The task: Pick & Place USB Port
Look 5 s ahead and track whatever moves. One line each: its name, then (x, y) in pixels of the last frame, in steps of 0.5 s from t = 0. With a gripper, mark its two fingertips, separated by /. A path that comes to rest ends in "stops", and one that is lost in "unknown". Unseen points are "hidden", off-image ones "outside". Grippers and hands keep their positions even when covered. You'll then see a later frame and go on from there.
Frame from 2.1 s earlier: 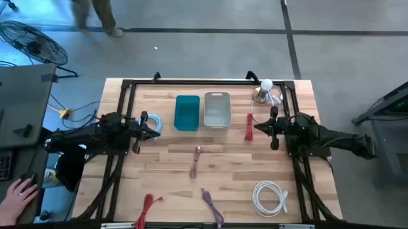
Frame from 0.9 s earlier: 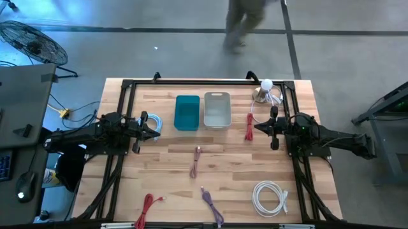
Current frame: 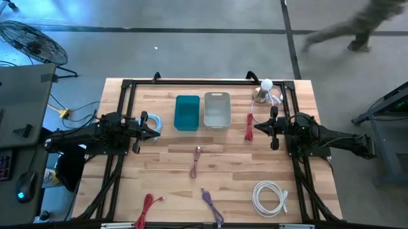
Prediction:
robot's right gripper: (254, 126)/(254, 126) (254, 126)/(254, 126) (254, 126)/(254, 125) (254, 126)/(254, 126) (254, 125)/(254, 124) (258, 117)/(258, 116) (248, 113)/(249, 109) (248, 114)/(251, 108) (249, 121)/(255, 114) (247, 123)/(254, 119) (247, 125)/(254, 123)

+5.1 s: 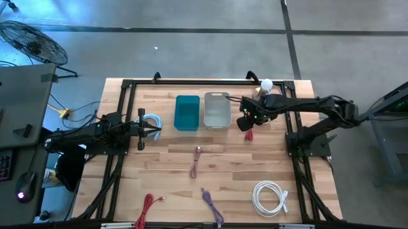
red bundled USB cable: (249, 127) (249, 127) (249, 127) (249, 127) (251, 128) (258, 130) (243, 123) (231, 134) (222, 140) (218, 141) (214, 142)
robot's left gripper: (161, 130)/(161, 130) (161, 130)/(161, 130) (161, 131)/(161, 131) (162, 132)/(162, 132) (162, 132)/(162, 132) (162, 131)/(162, 131) (161, 128)/(161, 128) (160, 127)/(160, 129) (164, 122)/(163, 133) (173, 122)/(171, 134) (192, 126)/(189, 138)
robot's right gripper: (247, 125)/(254, 123) (246, 126)/(253, 123) (246, 127)/(253, 124) (245, 127)/(251, 124) (250, 128)/(251, 127) (257, 129)/(258, 128) (240, 127)/(240, 126) (227, 135)/(228, 133) (222, 141)/(222, 139) (215, 143)/(215, 141) (213, 144)/(213, 142)

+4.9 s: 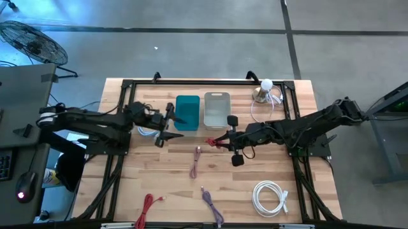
red bundled USB cable: (214, 142) (214, 142) (214, 145) (214, 145) (213, 143) (213, 142) (212, 141) (211, 141) (199, 131) (185, 119) (179, 112)
robot's left gripper: (188, 124)/(185, 136) (203, 136)/(198, 148) (209, 135)/(204, 147) (209, 134)/(205, 146) (210, 134)/(205, 146) (221, 138)/(216, 150) (220, 143)/(220, 144) (220, 144)/(220, 145) (211, 132)/(211, 133) (187, 105)/(187, 106) (185, 113)/(184, 113)
robot's right gripper: (213, 144)/(213, 142) (213, 144)/(213, 142) (213, 146)/(212, 145) (213, 146)/(212, 144) (212, 144)/(212, 142) (212, 144)/(212, 142) (212, 144)/(212, 142) (213, 146)/(212, 138) (216, 156)/(214, 142) stops

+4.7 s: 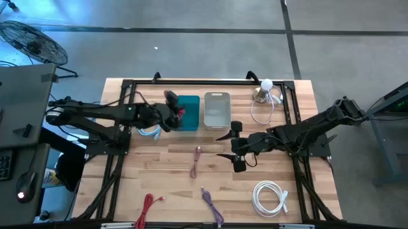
red bundled USB cable: (179, 114) (179, 111) (178, 106) (182, 110) (184, 112) (186, 114) (187, 114) stops
robot's left gripper: (184, 106)/(184, 107) (185, 113)/(184, 114) (181, 107)/(181, 108) (183, 115)/(183, 115) (185, 120)/(184, 120) (191, 117)/(189, 118) (191, 115)/(190, 117) (190, 116)/(189, 117) (189, 117)/(188, 119) (192, 114)/(188, 119) (192, 116)/(187, 121)
robot's right gripper: (217, 155)/(216, 141) (217, 155)/(216, 142) (216, 153)/(216, 140) (216, 147)/(216, 134) stops

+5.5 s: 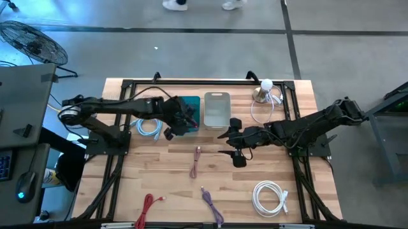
robot's left gripper: (195, 125)/(190, 131) (186, 122)/(182, 132) (178, 124)/(176, 134) (143, 106)/(144, 117) (143, 115)/(143, 125) (140, 110)/(141, 119) (136, 113)/(137, 122) (134, 120)/(135, 128) (138, 122)/(138, 130) (137, 111)/(138, 120) (136, 88)/(138, 98)
robot's right gripper: (218, 152)/(217, 139) (220, 160)/(218, 147) (223, 170)/(220, 157) stops

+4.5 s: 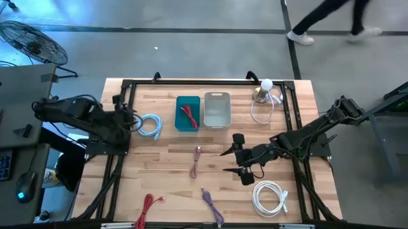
robot's left gripper: (137, 111)/(138, 120) (136, 88)/(138, 98) (142, 104)/(142, 111) (143, 108)/(144, 115) (145, 108)/(146, 115) (146, 110)/(146, 117) (147, 112)/(147, 118) (148, 114)/(148, 120) (151, 112)/(151, 118) (150, 114)/(150, 120) (148, 119)/(148, 119)

